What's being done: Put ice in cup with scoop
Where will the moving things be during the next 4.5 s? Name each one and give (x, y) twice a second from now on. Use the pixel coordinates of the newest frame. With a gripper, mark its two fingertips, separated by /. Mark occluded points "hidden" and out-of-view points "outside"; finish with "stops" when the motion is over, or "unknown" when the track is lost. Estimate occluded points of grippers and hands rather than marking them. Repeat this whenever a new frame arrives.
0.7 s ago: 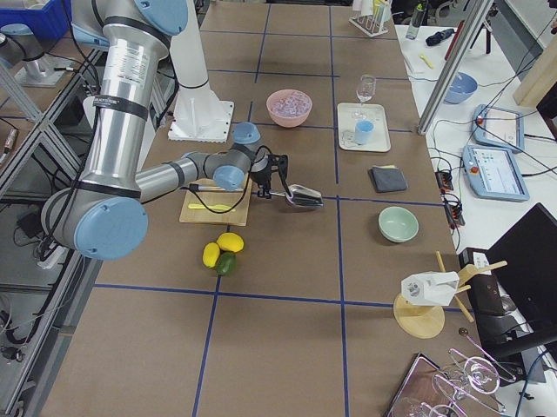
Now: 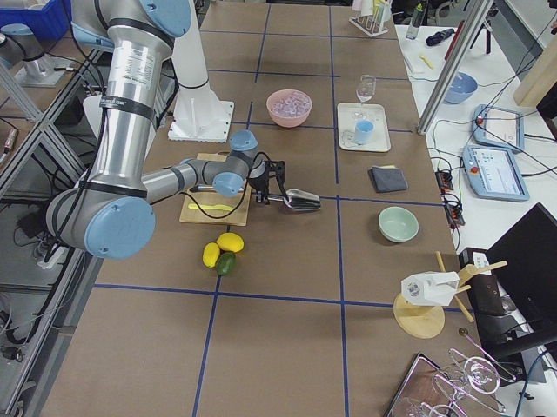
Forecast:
robot's right gripper: (268, 199)/(268, 203) (268, 192)/(267, 205) (271, 181)/(270, 200) (289, 186)/(292, 207) (299, 240)/(304, 267) (289, 254)/(291, 284) (280, 247)/(280, 277) (286, 251)/(287, 280) stops

